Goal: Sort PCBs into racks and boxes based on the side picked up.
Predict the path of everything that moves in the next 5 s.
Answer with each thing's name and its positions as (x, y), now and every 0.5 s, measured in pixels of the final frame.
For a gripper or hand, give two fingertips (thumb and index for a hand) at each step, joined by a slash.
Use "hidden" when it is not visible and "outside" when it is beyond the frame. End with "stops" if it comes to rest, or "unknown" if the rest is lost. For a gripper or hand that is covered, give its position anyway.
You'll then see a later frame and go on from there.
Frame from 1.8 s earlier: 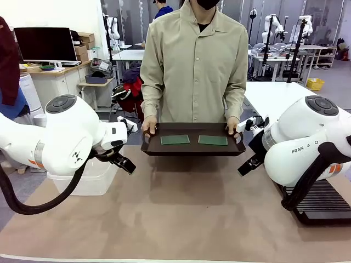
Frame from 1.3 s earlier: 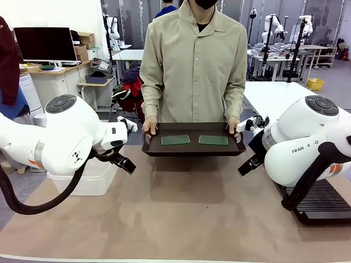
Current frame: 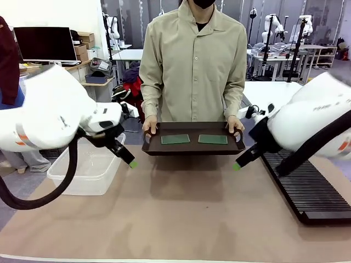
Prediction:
dark brown tray: (194, 139) (194, 139) (194, 139) (195, 138) (195, 138) (195, 138) (195, 137) (196, 136) (196, 132) (194, 130) (189, 131)
green circuit board: (213, 139) (213, 139) (213, 139) (214, 139) (214, 139) (214, 138) (214, 138) (215, 137) (216, 131) (218, 106) (226, 78)
green circuit board: (175, 139) (176, 139) (176, 139) (176, 139) (177, 139) (177, 138) (177, 137) (178, 136) (178, 132) (177, 130) (172, 131)
hand on the right: (231, 133)/(238, 134) (231, 133)/(239, 134) (232, 133)/(239, 134) (232, 132)/(239, 134) (232, 132)/(239, 133) (232, 132)/(239, 133) (232, 131)/(239, 133) (230, 125)/(244, 125) (226, 123)/(228, 127) (226, 103)/(220, 109) (233, 76)/(232, 81)
robot's left gripper: (135, 167)/(121, 155) (118, 140)/(115, 127) (110, 128)/(109, 115) (115, 126)/(112, 115) (111, 101)/(107, 92) (108, 98)/(107, 84) stops
robot's right gripper: (250, 159)/(235, 168) (268, 137)/(260, 146) (283, 120)/(276, 129) (280, 111)/(272, 120) (283, 84)/(275, 93) (288, 71)/(280, 81) stops

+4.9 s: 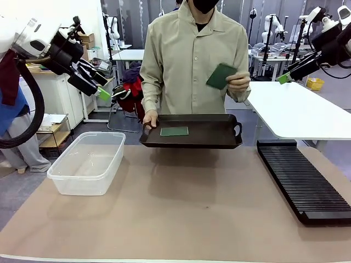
dark brown tray: (191, 131) (181, 131) (177, 132) (181, 132) (189, 130) (194, 130) stops
green circuit board: (222, 76) (246, 86) (253, 92) (253, 93) (256, 93) (258, 95) (257, 97) stops
green circuit board: (174, 131) (164, 131) (159, 133) (163, 133) (171, 131) (176, 130) stops
hand on the left: (154, 127)/(146, 127) (144, 127)/(137, 127) (138, 129)/(131, 129) (141, 129)/(133, 129) (149, 126)/(142, 126) (154, 125)/(146, 125) stops
hand on the right: (229, 74)/(227, 79) (248, 84)/(252, 87) (253, 90)/(259, 91) (252, 90)/(260, 90) (255, 90)/(264, 90) (256, 92)/(266, 92) (254, 94)/(264, 93) stops
robot's right gripper: (288, 71)/(280, 81) (288, 71)/(280, 81) (288, 71)/(280, 81) (288, 71)/(280, 81) (288, 71)/(280, 81) (288, 71)/(280, 81) (290, 74)/(281, 82) (295, 97)/(289, 89) (293, 103)/(286, 92) (285, 105)/(281, 89) (273, 107)/(270, 89)

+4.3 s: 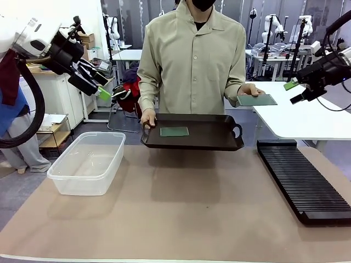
hand on the right: (256, 95)/(265, 94) (256, 95)/(265, 94) (256, 95)/(264, 94) (256, 95)/(264, 94) (255, 95)/(263, 93) (255, 94)/(262, 92) (257, 91)/(264, 89) (258, 91)/(266, 89) (254, 95)/(262, 94) (244, 105)/(251, 107) (234, 115)/(241, 120)
robot's right gripper: (291, 102)/(285, 89) (277, 107)/(274, 89) (268, 109)/(267, 90) (268, 109)/(267, 90) (262, 108)/(263, 93) (262, 101)/(263, 92) (263, 97)/(264, 94) stops

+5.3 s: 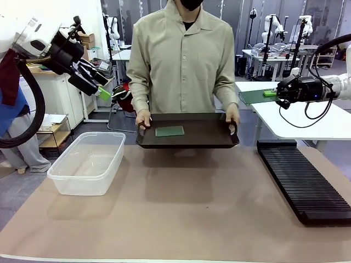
dark brown tray: (188, 130) (190, 130) (192, 129) (193, 129) stops
green circuit board: (259, 96) (263, 96) (267, 96) (278, 98) (297, 102) (298, 105) (296, 113) (303, 119) (307, 125) (302, 134) (298, 143)
green circuit board: (169, 131) (172, 130) (174, 129) stops
hand on the left: (148, 126)/(140, 127) (150, 125)/(142, 126) (152, 124)/(144, 125) (153, 123)/(145, 124) stops
hand on the right: (228, 122)/(234, 128) (230, 120)/(235, 129) (233, 119)/(237, 129) (234, 118)/(237, 130) stops
robot's right gripper: (264, 96)/(265, 95) (265, 95)/(265, 95) (267, 95)/(267, 94) (282, 96)/(283, 96) (306, 101)/(307, 101) (305, 101)/(306, 101) (302, 112)/(303, 112) (313, 122)/(313, 122) (313, 122)/(314, 122) (308, 135)/(308, 135) (303, 141)/(303, 141)

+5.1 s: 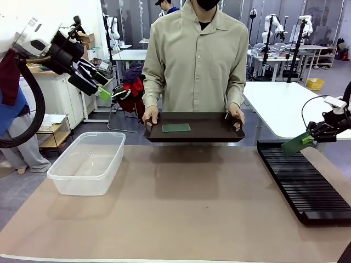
green circuit board: (297, 145) (295, 145) (292, 147) (290, 149) (288, 151) (288, 152) (288, 153) (289, 155) stops
robot's right gripper: (301, 142)/(302, 142) (298, 143)/(299, 143) (295, 146)/(296, 146) (293, 148)/(293, 149) (293, 149)/(293, 149) (293, 150)/(293, 150) (292, 152)/(298, 157) (291, 148)/(305, 159) (294, 142)/(308, 153) (295, 141)/(308, 152) (296, 139)/(309, 150)

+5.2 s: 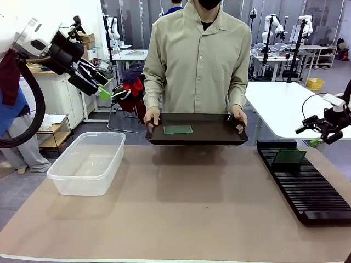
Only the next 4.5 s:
green circuit board: (178, 129) (178, 129) (179, 129) (178, 128) (179, 129) (179, 129) (181, 128) (183, 126) (186, 118) (229, 90)
hand on the right: (237, 118)/(240, 130) (237, 117)/(240, 130) (236, 117)/(240, 130) (236, 117)/(240, 129) (236, 117)/(240, 130) (237, 118)/(241, 130) (233, 113)/(234, 121) (213, 112)/(208, 116) (193, 114)/(189, 119) (230, 85)/(225, 92)
robot's right gripper: (297, 133)/(310, 144) (300, 113)/(311, 123) (309, 105)/(310, 113) (310, 107)/(311, 115) (311, 102)/(313, 110) (319, 94)/(320, 102) stops

